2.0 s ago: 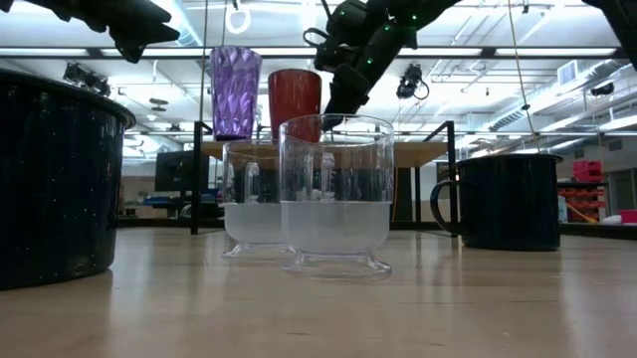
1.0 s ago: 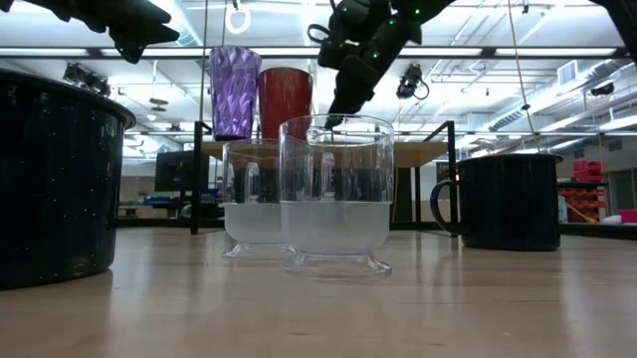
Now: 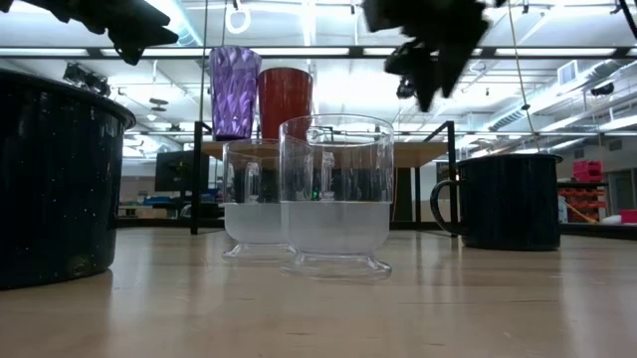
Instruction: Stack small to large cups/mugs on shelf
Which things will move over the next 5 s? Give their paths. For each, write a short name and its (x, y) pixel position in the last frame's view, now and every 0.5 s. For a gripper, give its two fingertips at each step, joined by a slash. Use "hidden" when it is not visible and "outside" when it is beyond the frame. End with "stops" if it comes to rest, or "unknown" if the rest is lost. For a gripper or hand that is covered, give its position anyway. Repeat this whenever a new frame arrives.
small black enamel mug: (502, 202) (502, 202) (502, 202) (496, 202) (476, 193) (444, 173) (404, 135) (380, 99) (374, 95) (372, 105) (371, 110)
robot's right gripper: (450, 97)/(429, 111) (563, 119)/(525, 127) (584, 155)/(546, 158) (563, 171)/(548, 172) (536, 166)/(532, 166) (473, 124)/(470, 124) (447, 107)/(445, 107) (408, 61)/(407, 61) (399, 76)/(398, 76) (397, 86)/(397, 86) (392, 92)/(391, 91)

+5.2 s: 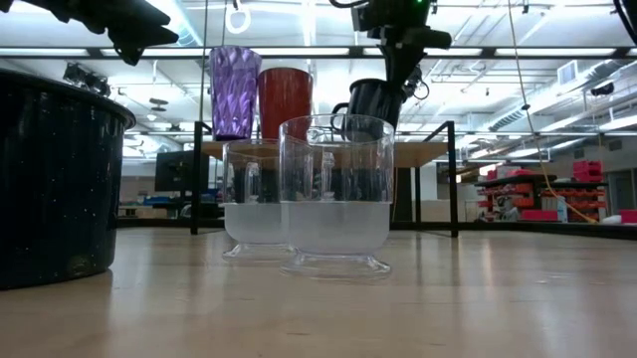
small black enamel mug: (370, 111) (370, 113) (370, 117) (370, 117) (370, 117) (370, 117) (365, 117) (356, 116) (348, 114) (344, 114) (341, 114)
robot's right gripper: (393, 93)/(392, 92) (393, 94)/(390, 92) (392, 95)/(387, 93) (371, 86)/(366, 83) (389, 88)/(389, 88) (403, 118)/(402, 117) (395, 125)/(394, 126) (386, 117)/(383, 119) (378, 111)/(375, 113) (373, 111)/(372, 113) (372, 113)/(371, 113)

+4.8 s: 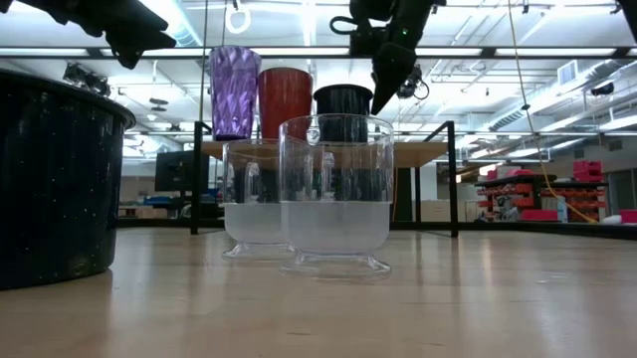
large black speckled mug: (50, 178) (50, 178) (50, 178) (50, 178) (50, 178) (50, 178) (50, 178) (41, 180) (30, 182) (45, 184) (84, 191)
robot's left gripper: (175, 46)/(168, 30) (175, 46)/(167, 30) (139, 57)/(124, 35) (80, 89)/(61, 57) (65, 88)/(49, 59) (57, 125)/(43, 113) (67, 139)/(60, 131) (58, 150)/(54, 149) (76, 150)/(67, 149) (123, 154)/(113, 154) (169, 156)/(157, 158)
robot's right gripper: (375, 113)/(374, 114) (379, 112)/(378, 112) (389, 88)/(389, 93) (390, 78)/(388, 83) (389, 78)/(388, 83) (389, 78)/(388, 83) (385, 74)/(383, 78) (385, 73)/(383, 78) (386, 60)/(383, 66) (388, 51)/(384, 58) (401, 65)/(395, 72)

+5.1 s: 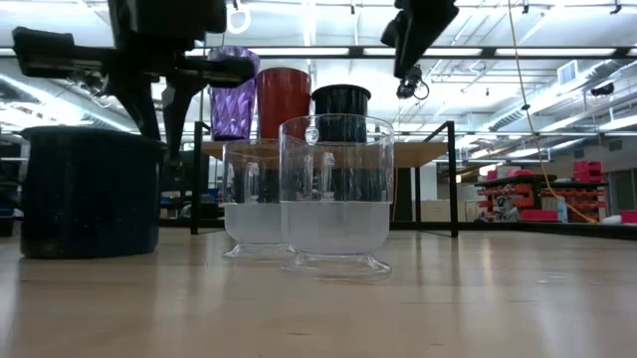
large black speckled mug: (93, 192) (112, 193) (116, 193) (116, 193) (116, 193) (116, 193) (116, 193) (144, 188) (192, 181) (248, 178) (283, 184)
robot's left gripper: (173, 157)/(165, 158) (198, 156)/(173, 160) (185, 101)/(156, 101) (134, 142)/(131, 140) (132, 151)/(129, 148) (131, 168)/(127, 169) (141, 173)/(139, 173) (171, 139)/(170, 139) (203, 144)/(202, 143) (241, 145)/(242, 145) (284, 143)/(285, 143)
robot's right gripper: (406, 69)/(400, 77) (407, 65)/(400, 73) (403, 64)/(396, 71) (402, 42)/(396, 50) (409, 15)/(403, 24) (405, 19)/(400, 28) (404, 33)/(399, 41) (403, 62)/(398, 67) (394, 54)/(389, 60) (400, 55)/(394, 62) (436, 81)/(429, 87)

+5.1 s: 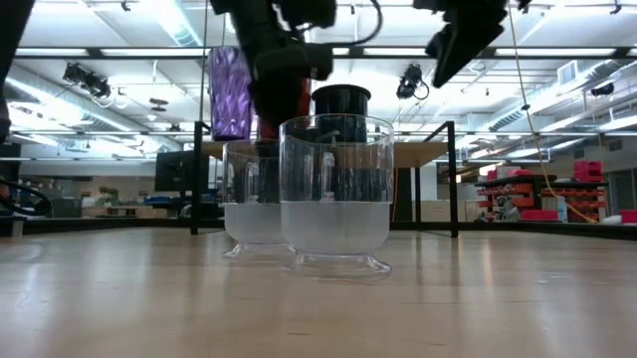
large black speckled mug: (291, 185) (324, 189) (333, 191) (341, 194) (338, 197) stops
robot's left gripper: (292, 147)/(292, 147) (320, 155)/(321, 155) (332, 159)/(333, 158) (334, 168)/(335, 168) (338, 167)/(342, 166) (338, 95)/(340, 90) (300, 77)/(298, 75) (251, 40)/(250, 37) (217, 52)/(216, 50) (197, 49)/(196, 47) (187, 19)/(187, 18)
robot's right gripper: (444, 79)/(437, 86) (471, 63)/(463, 70) (469, 65)/(463, 71) (474, 62)/(467, 69) (473, 62)/(466, 69) (468, 59)/(461, 67) (432, 48)/(428, 54) (395, 68)/(394, 73) (356, 62)/(356, 68) (335, 80)/(335, 83) (336, 92)/(336, 94)

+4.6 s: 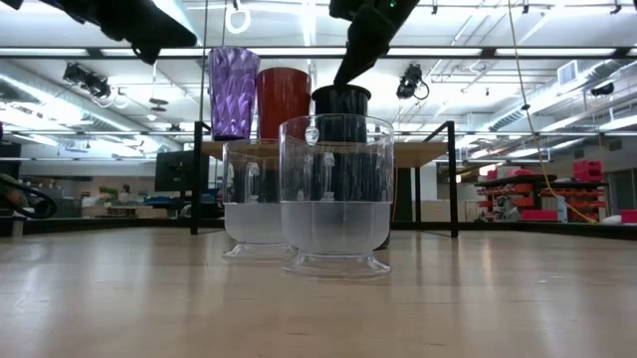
small black enamel mug: (340, 114) (341, 115) (342, 118) (342, 121) (342, 123) (341, 125) stops
robot's left gripper: (194, 42)/(194, 40) (185, 14)/(184, 12) (183, 15)/(182, 13) (183, 15)/(182, 14) (182, 18)/(182, 17) (181, 20)/(181, 19) stops
robot's right gripper: (335, 84)/(335, 87) (338, 94)/(338, 96) (340, 97)/(340, 98) (343, 102)/(342, 102) (346, 105)/(344, 105) (347, 106)/(343, 105) (351, 109)/(347, 108) (353, 111)/(349, 109) (352, 105)/(349, 105) stops

